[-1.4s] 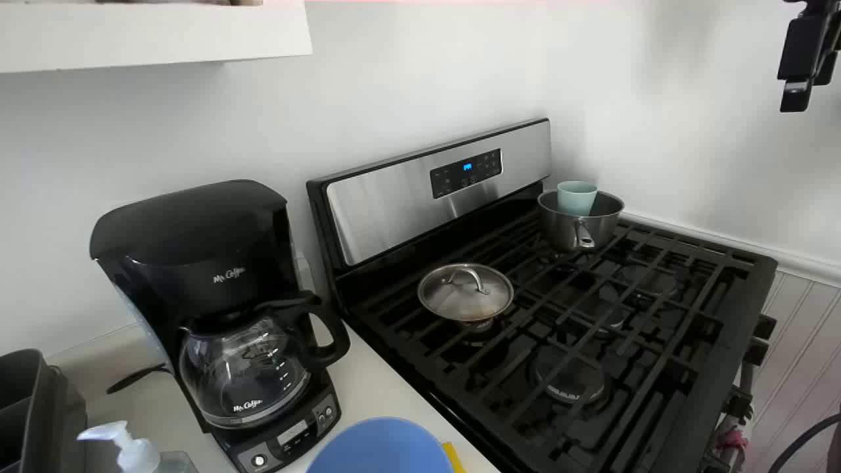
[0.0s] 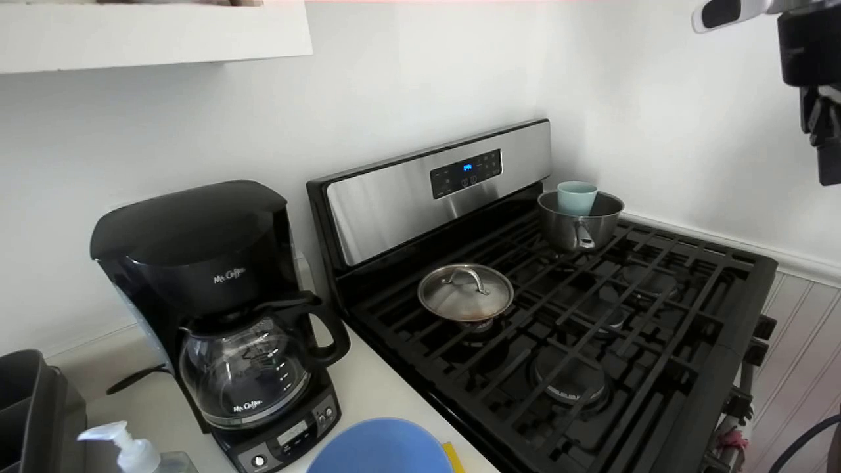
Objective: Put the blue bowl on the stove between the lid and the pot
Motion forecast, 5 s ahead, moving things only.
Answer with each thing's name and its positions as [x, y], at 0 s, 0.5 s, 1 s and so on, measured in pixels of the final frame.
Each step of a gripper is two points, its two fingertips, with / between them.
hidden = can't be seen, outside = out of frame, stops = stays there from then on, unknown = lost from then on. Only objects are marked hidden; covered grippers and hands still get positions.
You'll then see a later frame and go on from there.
blue bowl: [378, 472] [378, 472] [378, 472] [378, 472] [378, 472] [378, 472] [378, 472] [373, 472] [368, 472] [373, 404] [409, 329]
gripper: [839, 179]/outside outside [799, 359]/outside [629, 421]/outside [548, 406]/[510, 455] [500, 412]/[452, 450] [437, 426]/[389, 455] [428, 463]/outside [417, 456]/[415, 458] [415, 390]/[413, 391] [461, 309]/[459, 309]

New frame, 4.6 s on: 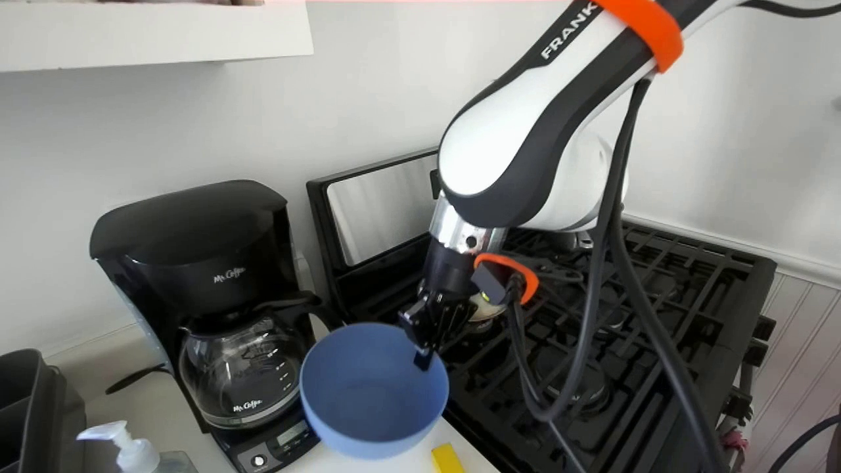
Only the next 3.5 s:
blue bowl: [374, 390] [416, 315] [430, 244] [463, 212] [478, 223] [500, 235] [509, 237] [511, 238]
gripper: [425, 364]/[423, 365] [462, 310]/[460, 310] [471, 252]/[469, 252] [504, 221]/[502, 220] [517, 231]/[515, 230] [538, 239]/[537, 238] [549, 234]/[539, 232] [553, 215]/[521, 211]

